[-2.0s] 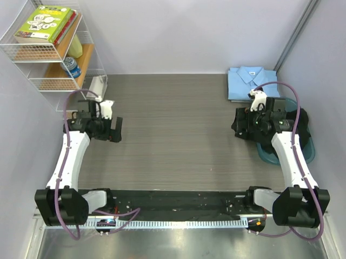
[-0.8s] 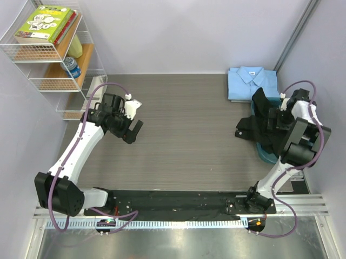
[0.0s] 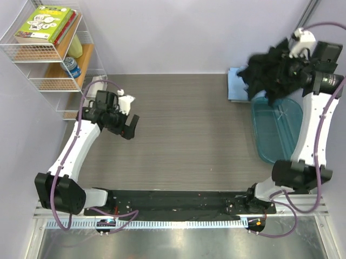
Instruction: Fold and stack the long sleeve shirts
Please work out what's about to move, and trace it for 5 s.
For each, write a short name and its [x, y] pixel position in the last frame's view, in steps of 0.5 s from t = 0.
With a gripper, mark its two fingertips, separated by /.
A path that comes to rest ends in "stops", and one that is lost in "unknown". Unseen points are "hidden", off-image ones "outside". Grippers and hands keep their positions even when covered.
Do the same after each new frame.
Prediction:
black long sleeve shirt: [272, 73] [199, 116] [169, 134] [169, 134] [172, 129] [188, 108] [198, 107] [198, 109] [187, 120] [187, 129] [187, 131]
robot's left gripper: [117, 127]/[134, 135] [104, 119]/[122, 122] [113, 130]/[128, 135] [119, 139]/[132, 144] [118, 135]/[131, 140] [118, 119]/[132, 124] [141, 129]/[152, 136] [149, 143]/[149, 143] [118, 115]/[130, 120] [142, 163]/[145, 172] [144, 173]/[146, 184]
robot's right gripper: [268, 73]/[270, 73] [201, 98]/[213, 91] [194, 130]/[204, 123] [186, 152]/[197, 144] [195, 126]/[195, 126] [233, 44]/[233, 44] [228, 50]/[228, 50] [237, 47]/[237, 47] [238, 61]/[238, 61] [225, 85]/[225, 85] [229, 85]/[229, 85]

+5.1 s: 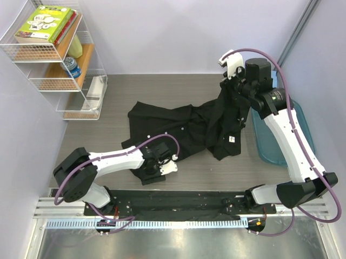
black long sleeve shirt: [187, 131] [187, 128] [185, 130] [185, 130] [186, 129] [191, 121] [209, 100] [218, 110] [216, 142] [194, 140] [180, 139]
robot's left gripper: [144, 173]/[146, 183] [139, 166]/[139, 167] [137, 160]/[141, 171] [137, 172]/[138, 179] [136, 171]/[137, 179] [137, 164]/[137, 164] [120, 109]/[120, 109] [78, 102]/[78, 102] [91, 82]/[91, 82] [123, 93]/[123, 93] [133, 99]/[133, 99]
robot's right gripper: [229, 85]/[229, 85] [230, 83]/[230, 83] [230, 83]/[230, 83] [230, 83]/[230, 83] [229, 84]/[229, 84] [231, 83]/[231, 83] [263, 26]/[263, 26] outside outside [215, 33]/[215, 33] [199, 56]/[199, 56]

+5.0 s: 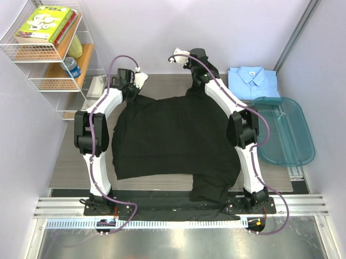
robot's left gripper: [132, 99]/[132, 99] [118, 94]/[124, 98] [119, 119]/[129, 125] [116, 143]/[123, 147] [108, 147]/[115, 153] [115, 111]/[124, 118] [119, 97]/[130, 101] [120, 95]/[129, 98] stops
robot's right gripper: [201, 56]/[201, 56] [202, 63]/[208, 53] [213, 91]/[224, 75] [221, 145]/[230, 135] [221, 166]/[228, 156] [220, 105]/[230, 100] [205, 91]/[213, 89] [205, 90]/[212, 88] [207, 91]/[207, 91] [210, 90]/[210, 90] [206, 90]/[211, 89]

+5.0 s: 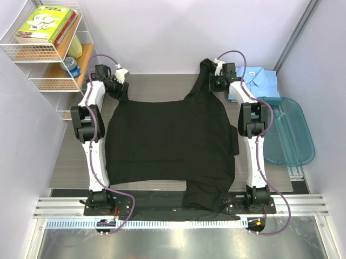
black long sleeve shirt: [176, 142] [176, 142] [176, 142] [176, 142] [176, 142] [176, 142] [176, 141] [176, 141] [176, 147] [176, 150] [176, 150]
robot's left gripper: [122, 96]/[128, 99] [121, 96]/[128, 100] [122, 97]/[128, 101] [123, 97]/[127, 100] [123, 100]/[124, 101] [123, 100]/[123, 100] [123, 101]/[123, 101] [119, 101]/[119, 101] [118, 114]/[118, 114] [118, 126]/[118, 126] [116, 129]/[116, 129]
robot's right gripper: [206, 90]/[211, 90] [203, 90]/[208, 89] [207, 89]/[207, 89] [208, 88]/[208, 88] [208, 87]/[208, 87] [208, 85]/[208, 85] [210, 79]/[210, 79] [212, 83]/[212, 83] [215, 101]/[215, 101] [215, 120]/[215, 120] [215, 123]/[215, 123]

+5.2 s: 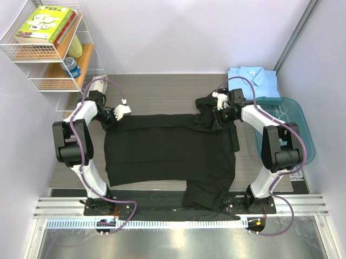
robot's left gripper: [116, 130]/[116, 131] [117, 109]/[123, 119] [119, 102]/[127, 113] [119, 99]/[127, 110] [119, 93]/[129, 106] [124, 91]/[135, 105] [130, 102]/[140, 116] [127, 102]/[138, 115] [134, 82]/[145, 97] [180, 100]/[189, 119] [191, 107]/[197, 119]
robot's right gripper: [213, 129]/[216, 128] [219, 87]/[228, 83] [214, 100]/[222, 97] [217, 101]/[217, 101] [217, 81]/[217, 81] [213, 97]/[218, 96] [226, 116]/[234, 114] [226, 109]/[226, 109] [229, 81]/[229, 81] [215, 99]/[215, 99] [203, 106]/[203, 106]

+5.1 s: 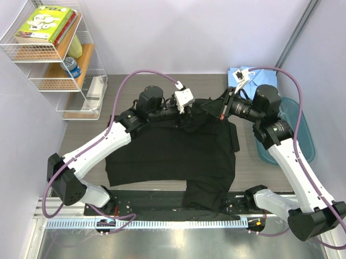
robot's left gripper: [193, 110]/[196, 117] [176, 128]/[176, 128] [177, 144]/[177, 144] [178, 145]/[178, 145] [149, 118]/[154, 140] [156, 123]/[167, 142] [164, 136]/[164, 136] [168, 166]/[168, 166] [190, 160]/[190, 160] [153, 122]/[153, 122] [135, 133]/[135, 133]
robot's right gripper: [202, 106]/[202, 106] [199, 119]/[208, 105] [195, 148]/[198, 133] [181, 145]/[182, 142] [180, 127]/[180, 127] [174, 129]/[174, 129] [175, 134]/[180, 115] [206, 109]/[221, 92] [194, 116]/[202, 109] [202, 122]/[210, 117] [205, 127]/[213, 123]

